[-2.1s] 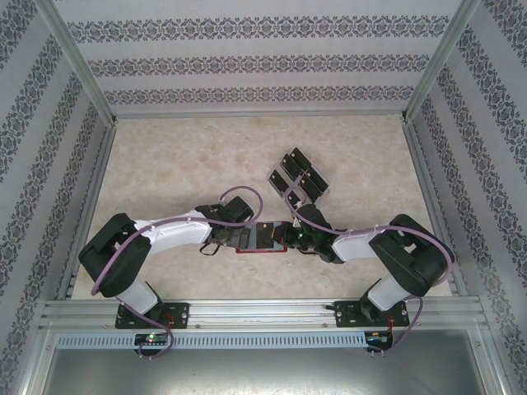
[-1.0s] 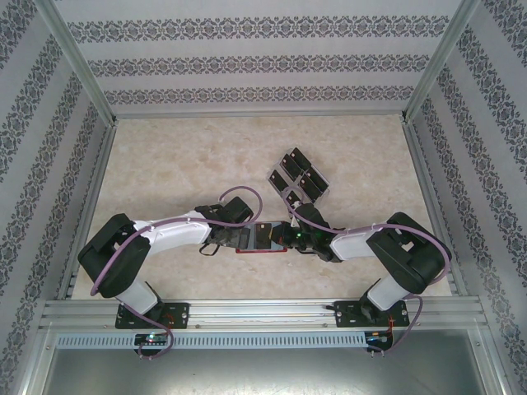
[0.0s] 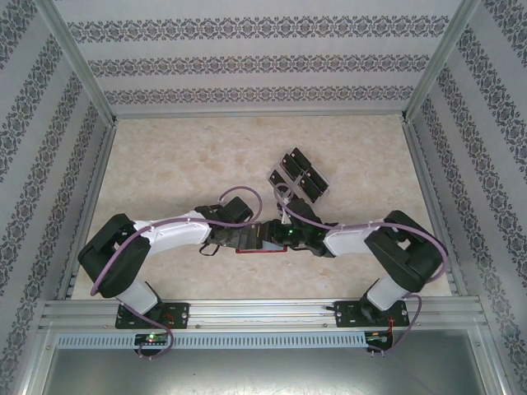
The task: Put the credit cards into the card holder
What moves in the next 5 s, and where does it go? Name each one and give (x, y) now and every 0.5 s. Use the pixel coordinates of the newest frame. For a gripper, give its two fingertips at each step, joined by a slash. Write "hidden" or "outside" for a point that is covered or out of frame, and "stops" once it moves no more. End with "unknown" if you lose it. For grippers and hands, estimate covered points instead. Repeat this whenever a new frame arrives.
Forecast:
robot's left gripper: (212, 234)/(241, 239) (212, 231)/(241, 236) (227, 226)/(256, 232) (233, 230)/(260, 237) (228, 232)/(256, 239) (231, 227)/(259, 233) (232, 228)/(259, 234) (230, 229)/(258, 235) (227, 228)/(255, 234) (228, 222)/(256, 228) (212, 231)/(240, 236)
robot's right gripper: (258, 233)/(264, 235) (270, 231)/(271, 231) (274, 238)/(274, 238) (274, 238)/(274, 238) (274, 238)/(274, 238) (274, 238)/(274, 238) (274, 238)/(274, 238) (274, 238)/(274, 238) (274, 237)/(274, 237) (271, 229)/(274, 230) (270, 233)/(281, 234)

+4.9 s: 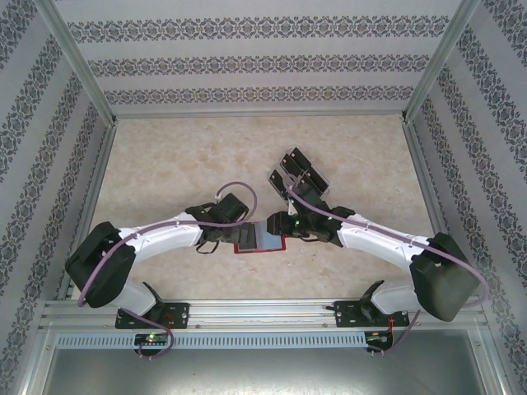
robot's left gripper: (215, 228)/(244, 232) (210, 233)/(239, 237) (210, 233)/(239, 237) (211, 232)/(239, 237) (211, 232)/(239, 236) (204, 230)/(233, 230) (196, 230)/(226, 226) (199, 227)/(229, 224) (216, 230)/(245, 232) (211, 234)/(240, 236) (211, 234)/(240, 236)
robot's right gripper: (269, 226)/(278, 227) (275, 244)/(285, 245) (274, 246)/(282, 246) (276, 246)/(278, 246) (273, 244)/(273, 244) (254, 240)/(254, 240) (237, 246)/(245, 245) (251, 212)/(264, 212) (291, 203)/(304, 202) (294, 204)/(307, 201) (294, 203)/(303, 201)

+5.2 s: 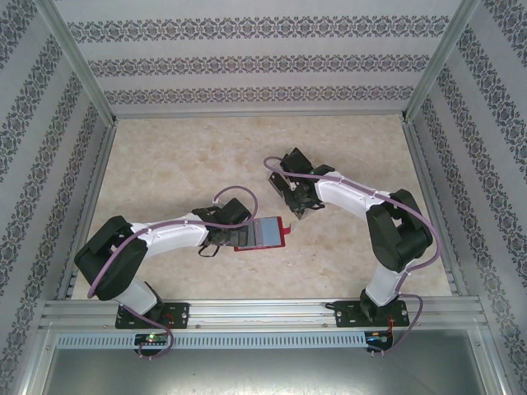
black credit card: (296, 202) (293, 199) (287, 189) (276, 207) (265, 224) (262, 228) stops
robot's right gripper: (295, 204)/(300, 202) (294, 200)/(295, 200) (291, 191)/(291, 191) (278, 208)/(278, 208) (268, 225)/(268, 225) (264, 225)/(264, 225) (267, 227)/(267, 227) stops

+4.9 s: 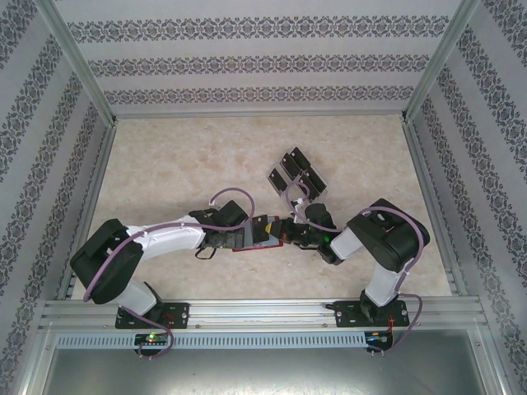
robot's left gripper: (207, 236)/(236, 238) (207, 236)/(236, 238) (207, 236)/(236, 238) (207, 236)/(236, 238) (207, 236)/(236, 238) (207, 236)/(236, 238) (207, 236)/(236, 238) (206, 235)/(235, 237) (223, 222)/(252, 225) (234, 225)/(262, 229) (234, 227)/(262, 231)

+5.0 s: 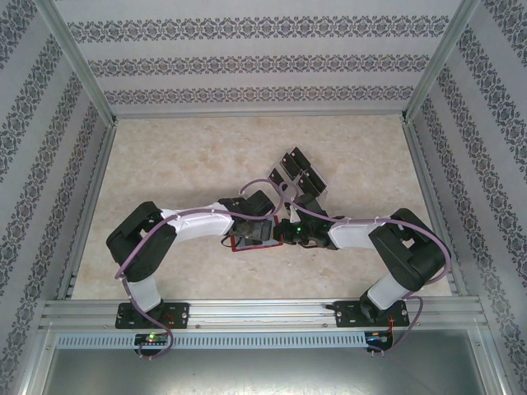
black credit card: (254, 233) (249, 234) (247, 234) (244, 234) (242, 236) (240, 237) stops
robot's left gripper: (234, 227)/(262, 231) (229, 228)/(257, 232) (225, 228)/(253, 232) (222, 227)/(250, 230) (219, 230)/(248, 233) (221, 223)/(250, 225) (205, 237)/(234, 239) (204, 239)/(233, 240) (204, 239)/(233, 240) (204, 239)/(233, 240) (195, 235)/(225, 231)
robot's right gripper: (273, 235)/(274, 235) (274, 235)/(274, 235) (274, 235)/(274, 235) (274, 234)/(274, 234) (274, 234)/(274, 234) (271, 223)/(276, 224) (267, 232)/(276, 232) (264, 236)/(273, 236) (255, 237)/(266, 237) (247, 236)/(258, 236) (242, 237)/(253, 238)

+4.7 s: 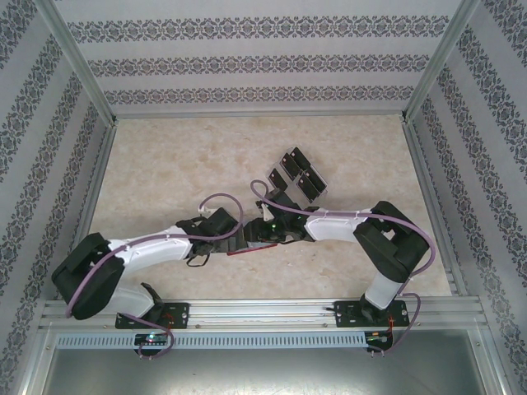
robot's left gripper: (202, 240)/(231, 239) (192, 234)/(222, 229) (187, 232)/(216, 227) (180, 229)/(209, 220) (171, 226)/(200, 215) (175, 232)/(205, 223) (180, 234)/(210, 227) stops
robot's right gripper: (245, 237)/(255, 237) (238, 237)/(248, 237) (227, 237)/(238, 237) (210, 235)/(220, 235) (197, 217)/(208, 218) (238, 206)/(252, 208) (249, 232)/(264, 232) (248, 233)/(263, 234) (242, 232)/(257, 232) (245, 232)/(260, 232) (247, 232)/(262, 233)

